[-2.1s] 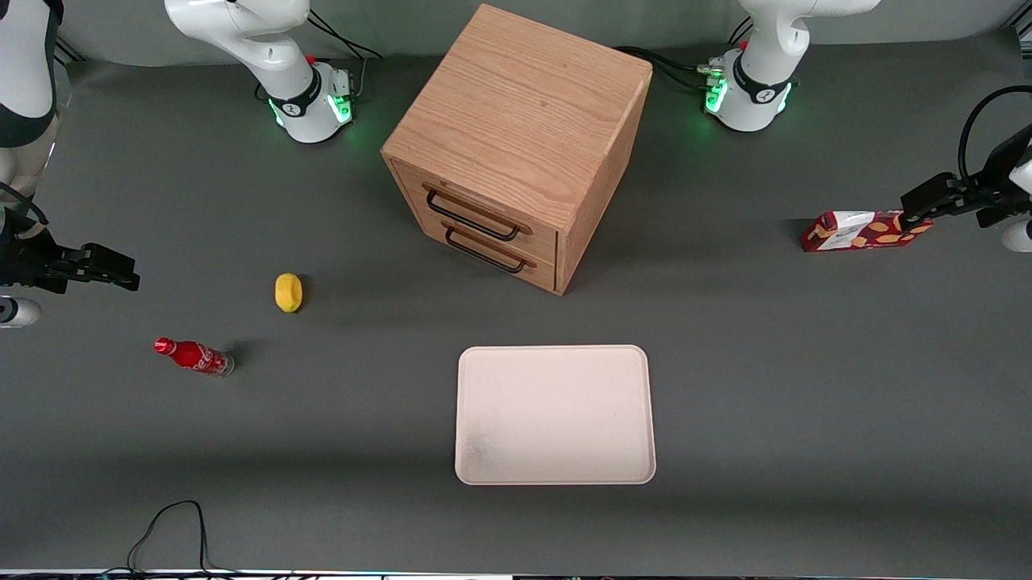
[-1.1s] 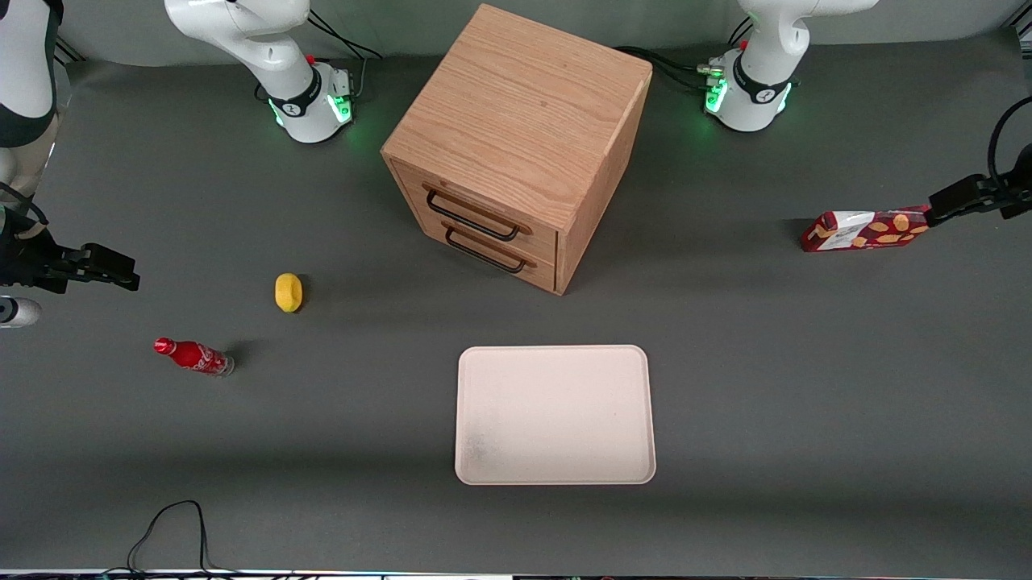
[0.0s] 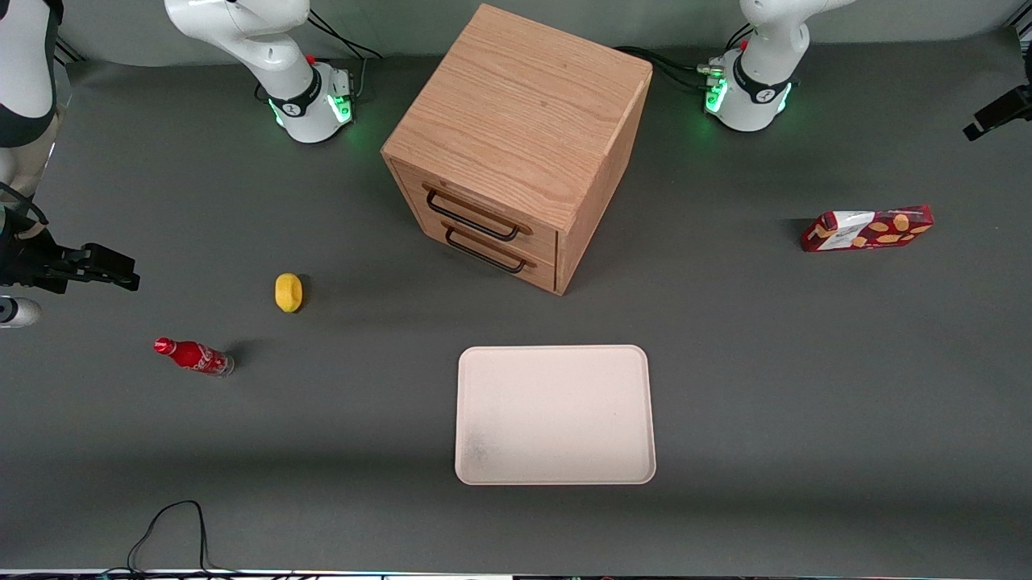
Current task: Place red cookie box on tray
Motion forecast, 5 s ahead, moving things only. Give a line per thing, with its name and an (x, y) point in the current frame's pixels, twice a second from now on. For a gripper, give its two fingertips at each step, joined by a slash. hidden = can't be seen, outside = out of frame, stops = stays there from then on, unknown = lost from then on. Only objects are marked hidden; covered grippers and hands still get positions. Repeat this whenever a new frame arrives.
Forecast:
red cookie box: (867, 229) (867, 229) (867, 229) (867, 229) (867, 229) (867, 229) (867, 229) (869, 229) (873, 228) (877, 227) (913, 209)
gripper: (968, 135)/(1022, 117) (993, 137)/(1017, 95) (1010, 149)/(998, 100) (986, 166)/(967, 120) (942, 199)/(924, 158) (917, 227)/(902, 188) (888, 239)/(876, 202) (876, 248)/(865, 213) (867, 235)/(865, 227) (867, 232)/(867, 230) (907, 211)/(907, 209)

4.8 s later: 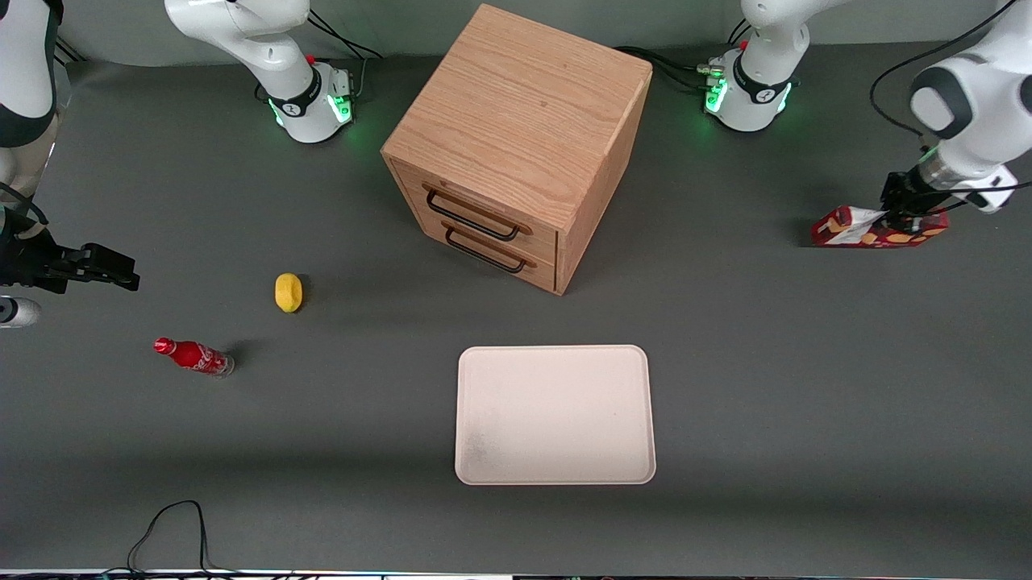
red cookie box: (879, 227) (952, 189) (1007, 162) (982, 205) (873, 280) (767, 308) (698, 316) (660, 339) (640, 379) (627, 407) (626, 409)
gripper: (877, 226)/(876, 224) (951, 188)/(951, 186) outside (1012, 196)/(1012, 194) (865, 283)/(866, 281) (758, 302)/(760, 301) (690, 300)/(692, 300) (651, 341)/(653, 341) (628, 390)/(630, 390) (625, 403)/(627, 403) (625, 405)/(626, 405)

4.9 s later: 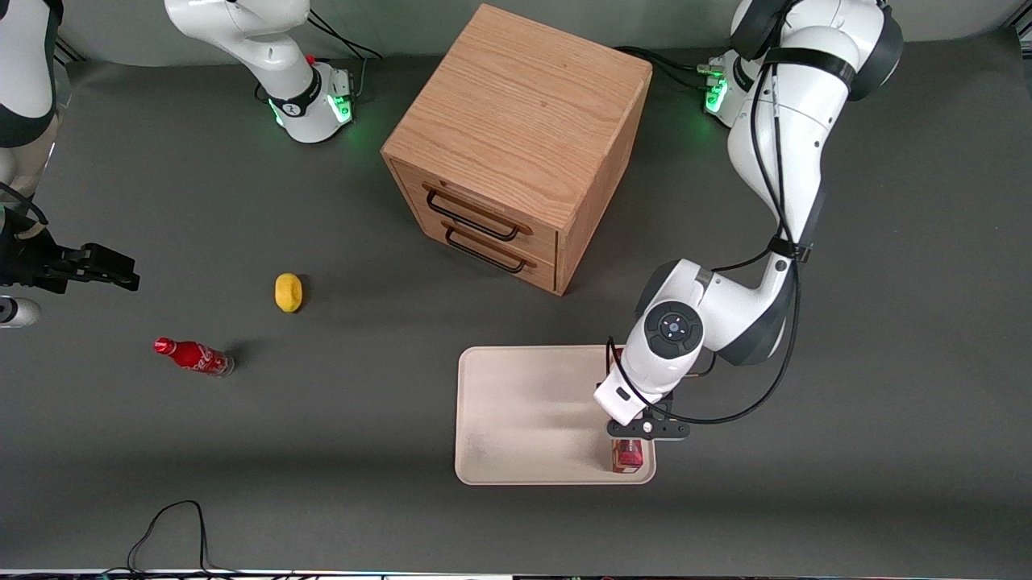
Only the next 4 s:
gripper: (625, 405)/(626, 405) (617, 406)/(636, 404) (610, 402)/(660, 397) (663, 315)/(728, 304) (782, 261)/(854, 251) (869, 238)/(941, 232) (902, 244)/(972, 238) (895, 243)/(964, 238) (889, 242)/(958, 238)

